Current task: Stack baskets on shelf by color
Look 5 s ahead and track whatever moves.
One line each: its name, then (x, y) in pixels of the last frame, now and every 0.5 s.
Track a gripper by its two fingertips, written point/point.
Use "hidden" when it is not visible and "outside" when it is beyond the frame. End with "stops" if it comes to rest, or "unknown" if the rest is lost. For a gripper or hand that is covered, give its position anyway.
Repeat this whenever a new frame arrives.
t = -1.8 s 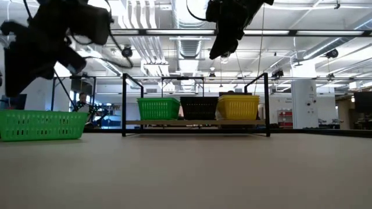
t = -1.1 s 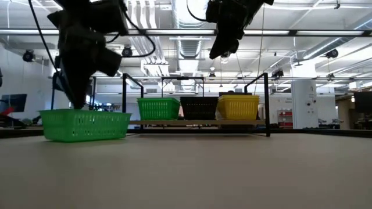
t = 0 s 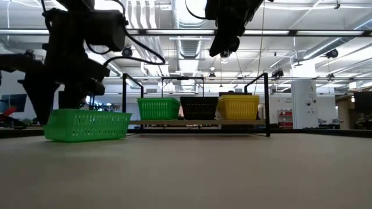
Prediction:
green plastic basket: (85, 125) (91, 114) (117, 103) (144, 93) (160, 90) (158, 98) (157, 104) stops
robot's left gripper: (62, 122)/(46, 121) (75, 100)/(75, 100) (156, 11)/(156, 11) (161, 62)/(161, 62) (156, 81)/(156, 81) (156, 84)/(155, 85) (163, 72)/(160, 71) (165, 88)/(161, 89) (172, 92)/(170, 93) (164, 81)/(161, 82) (159, 86)/(160, 87)
robot's right gripper: (210, 52)/(210, 54) (220, 52)/(220, 54) (239, 23)/(239, 25) (241, 19)/(241, 21) (236, 24)/(237, 27) (236, 26)/(236, 28) (236, 26)/(236, 28) (235, 27)/(235, 29) (234, 27)/(235, 29) (233, 29)/(234, 31) (232, 88)/(233, 88)

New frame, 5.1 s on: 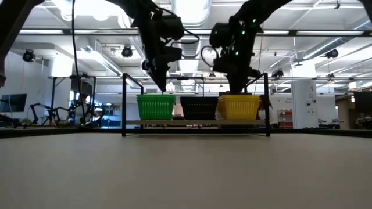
robot's left gripper: (161, 89)/(162, 90) (175, 94)/(175, 95) (169, 83)/(169, 83) (165, 104)/(165, 104) (176, 98)/(176, 98) (171, 60)/(171, 60) (164, 65)/(164, 65) (162, 51)/(162, 51) (151, 32)/(151, 32) (157, 21)/(157, 21) (164, 22)/(164, 22)
robot's right gripper: (233, 96)/(233, 96) (222, 101)/(222, 101) (215, 81)/(215, 81) (205, 51)/(205, 51) (205, 54)/(205, 54) (218, 86)/(218, 86) (221, 103)/(221, 103) (217, 79)/(217, 79) (230, 36)/(230, 36) (275, 21)/(275, 21) (297, 24)/(297, 24)

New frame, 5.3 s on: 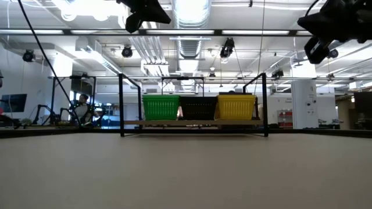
robot's left gripper: (169, 21)/(169, 21) (168, 22)/(168, 22) (168, 22)/(168, 22) (159, 22)/(159, 22) (131, 60)/(131, 60) (117, 45)/(117, 45) (97, 42)/(97, 42) (90, 58)/(90, 58) (91, 63)/(91, 63) (92, 68)/(92, 68) (92, 73)/(92, 73)
robot's right gripper: (295, 30)/(295, 30) (295, 49)/(295, 49) (291, 72)/(291, 72) (291, 72)/(291, 72) (291, 72)/(291, 72) (291, 72)/(291, 72) (291, 72)/(291, 72) (291, 72)/(291, 72) (291, 72)/(291, 72) (291, 72)/(291, 72) (298, 61)/(298, 61)

